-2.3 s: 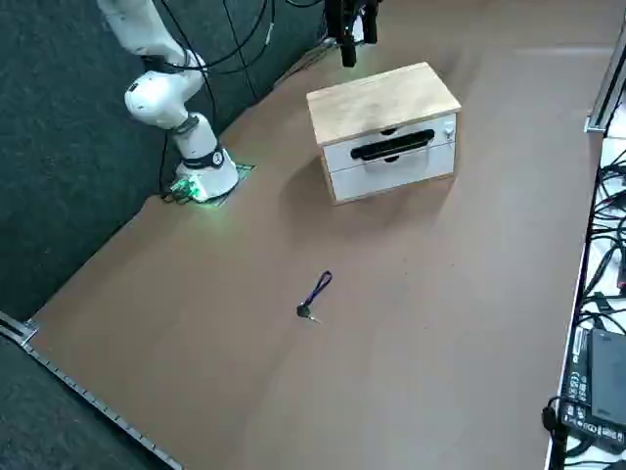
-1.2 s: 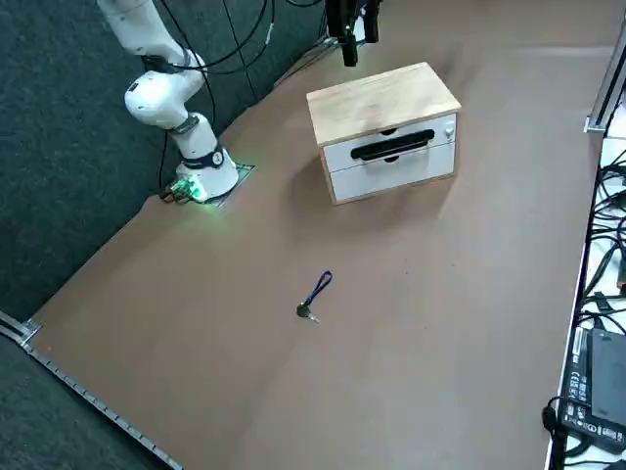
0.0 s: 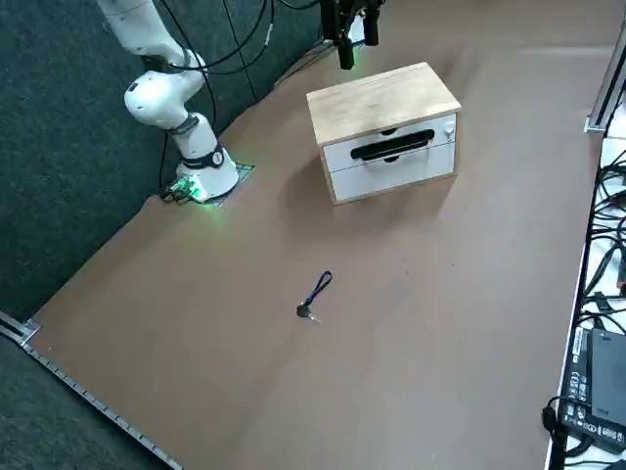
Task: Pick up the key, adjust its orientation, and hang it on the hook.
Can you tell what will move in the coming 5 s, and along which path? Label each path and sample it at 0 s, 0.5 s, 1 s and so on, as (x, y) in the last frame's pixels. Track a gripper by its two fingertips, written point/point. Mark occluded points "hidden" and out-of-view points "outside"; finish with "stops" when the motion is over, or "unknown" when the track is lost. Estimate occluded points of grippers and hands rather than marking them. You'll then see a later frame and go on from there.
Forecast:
black two-finger gripper: (347, 69)/(372, 45) (324, 94)/(361, 77) (301, 119)/(350, 109) (286, 153)/(333, 152) (286, 196)/(329, 199) (288, 236)/(327, 243) (294, 256)/(329, 264) (299, 269)/(333, 277) (303, 274)/(337, 282) (305, 277)/(337, 284) (306, 279)/(337, 285)

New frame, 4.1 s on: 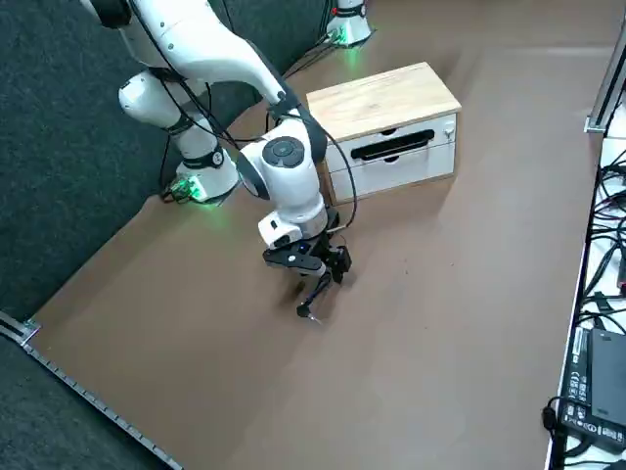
key with blue strap: (314, 297) (314, 297) (314, 297) (314, 296) (313, 296) (312, 296) (319, 285) (334, 266) (353, 243) (372, 219) (396, 209)
black two-finger gripper: (304, 275)/(337, 283) (305, 277)/(337, 284) (306, 279)/(337, 285) (309, 280)/(334, 285) (313, 281)/(329, 284) (318, 281)/(324, 283) (325, 266)/(331, 268) (334, 247)/(340, 247) (344, 226)/(350, 224) (353, 205)/(360, 202) (372, 203)/(376, 199)

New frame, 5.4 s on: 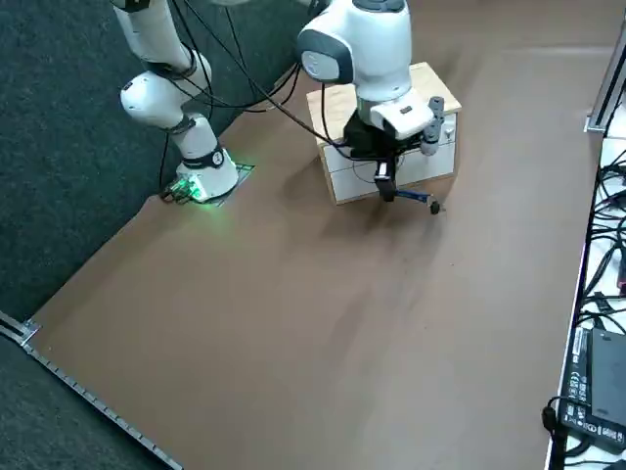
key with blue strap: (416, 200) (425, 185) (434, 170) (439, 160) (441, 153) (444, 149) stops
black two-finger gripper: (388, 201)/(390, 196) (401, 191)/(400, 187) (414, 181)/(410, 178) (422, 174)/(416, 172) (427, 169)/(420, 168) (432, 165)/(425, 164) stops

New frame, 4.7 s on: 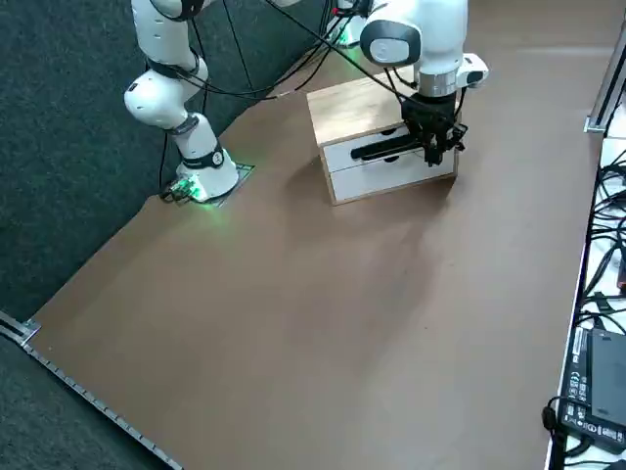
black two-finger gripper: (436, 164)/(429, 164) (433, 164)/(427, 163) (431, 163)/(424, 162) (428, 163)/(421, 162) (427, 164)/(421, 163) (427, 163)/(421, 162) (427, 163)/(421, 162) (429, 163)/(419, 161) (432, 164)/(418, 160) stops

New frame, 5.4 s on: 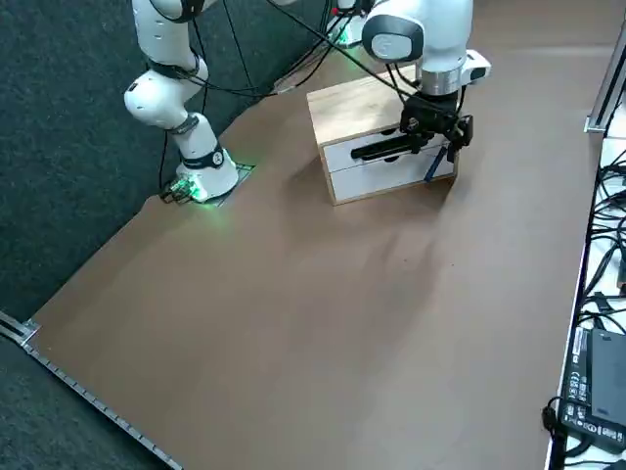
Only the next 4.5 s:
black two-finger gripper: (451, 162)/(415, 153) (434, 147)/(408, 134) (417, 132)/(402, 116) (400, 116)/(395, 97) (382, 92)/(388, 71) (364, 69)/(380, 45) (354, 58)/(375, 32) (351, 57)/(373, 32) stops

